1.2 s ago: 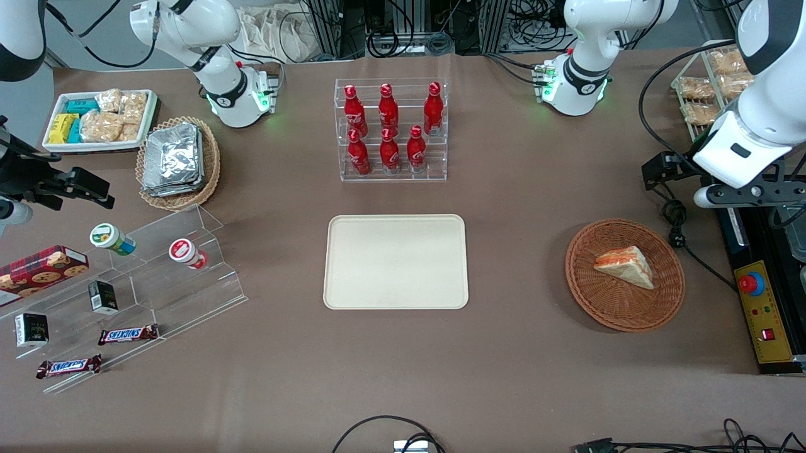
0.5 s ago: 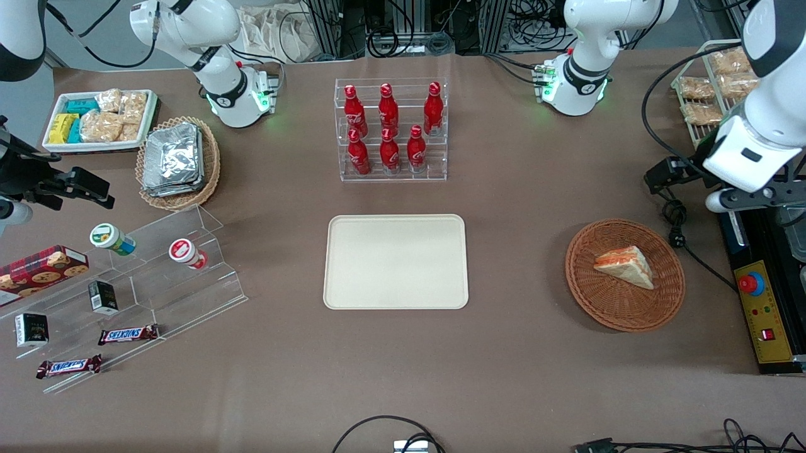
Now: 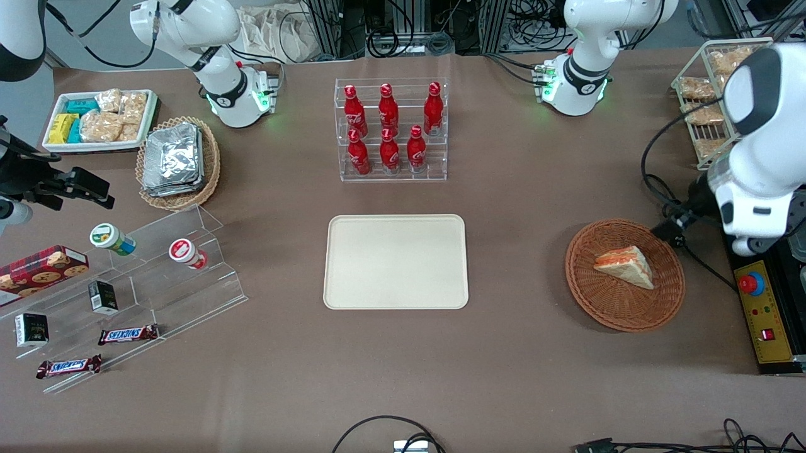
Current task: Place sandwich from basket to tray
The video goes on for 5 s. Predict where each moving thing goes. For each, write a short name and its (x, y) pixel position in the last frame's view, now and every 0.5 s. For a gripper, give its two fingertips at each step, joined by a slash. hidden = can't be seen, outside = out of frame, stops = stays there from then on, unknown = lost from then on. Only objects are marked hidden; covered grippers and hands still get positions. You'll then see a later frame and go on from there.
triangular sandwich: (626, 266) (626, 266) (626, 266) (626, 267) (632, 259) (570, 237) (506, 231) (467, 247) (450, 258) (446, 263) (442, 264)
gripper: (656, 234)/(687, 206) (645, 276)/(659, 243) (625, 278)/(638, 248) (622, 273)/(629, 256) (634, 258)/(638, 250) (589, 227)/(594, 222) (491, 202)/(497, 200) (460, 230)/(466, 228) (445, 245)/(451, 244) (438, 249)/(449, 248) (428, 252)/(462, 247)

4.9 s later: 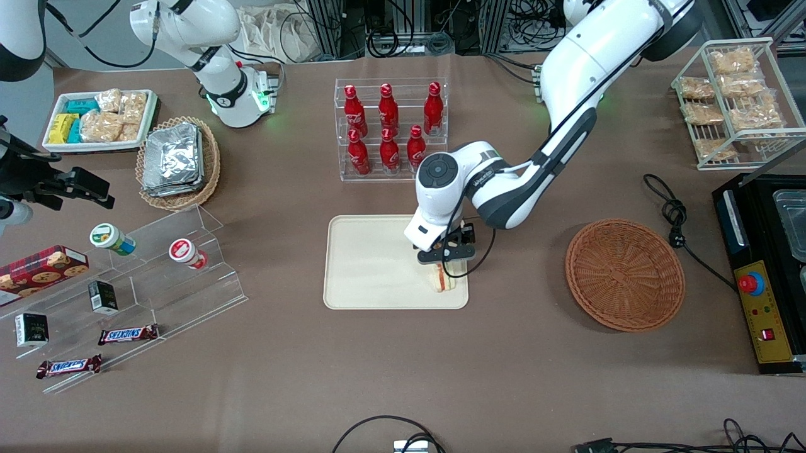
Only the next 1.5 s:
gripper: (428, 252)/(460, 248) (469, 246)/(509, 236) (560, 239)/(605, 230) (652, 214)/(701, 207)

